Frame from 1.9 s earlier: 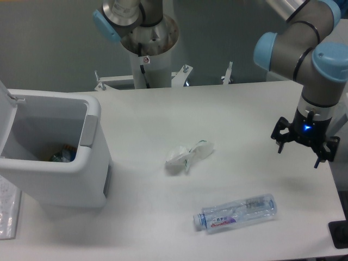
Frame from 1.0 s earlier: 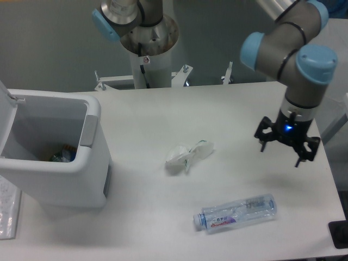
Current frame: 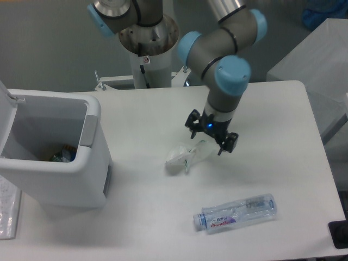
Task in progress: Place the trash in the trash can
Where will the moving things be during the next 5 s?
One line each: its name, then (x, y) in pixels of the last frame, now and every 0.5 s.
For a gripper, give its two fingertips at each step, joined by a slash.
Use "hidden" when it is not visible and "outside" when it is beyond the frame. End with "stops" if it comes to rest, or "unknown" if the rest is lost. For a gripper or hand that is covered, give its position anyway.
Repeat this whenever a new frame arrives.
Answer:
crumpled white plastic wrapper: (189, 156) (188, 157) (184, 157) (165, 148) (146, 140) (126, 131) (65, 118) (51, 138) (72, 153) stops
gripper: (219, 151)/(194, 136) (207, 158)/(185, 143) (195, 155)/(192, 153) (200, 158)/(200, 158) (184, 157)/(184, 157) (139, 123)/(139, 123) (75, 109)/(73, 107) (63, 122)/(24, 94) (121, 147)/(82, 125) (213, 186)/(175, 173) (237, 205)/(205, 189)

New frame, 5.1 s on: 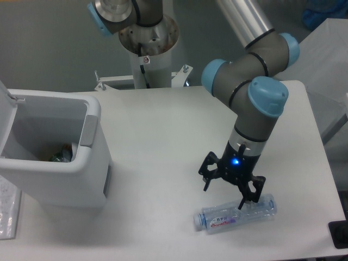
clear plastic water bottle: (237, 213) (237, 213) (237, 213) (237, 213) (237, 213) (237, 213) (240, 215) (235, 218) (224, 219) (208, 217) (149, 188)
gripper: (240, 206)/(208, 190) (245, 209)/(216, 190) (234, 216)/(209, 194) (220, 223)/(199, 199) (214, 227)/(195, 202) (214, 232)/(195, 208) (214, 227)/(203, 213) (214, 226)/(207, 218) (216, 230)/(207, 224) (197, 222)/(185, 215) (145, 185)/(133, 176)

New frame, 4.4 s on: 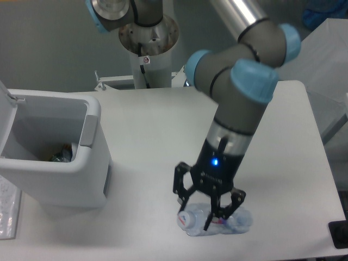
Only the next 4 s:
clear plastic water bottle: (215, 221) (155, 191) (96, 162) (43, 133) (19, 110) (26, 116) (47, 145) (52, 151) (52, 151)
gripper: (201, 225)/(190, 219) (152, 191)/(140, 182) (97, 146)/(84, 136) (22, 118)/(8, 104) outside (18, 102)/outside (28, 106)/outside (131, 137)/(91, 116) (221, 153)/(187, 136)

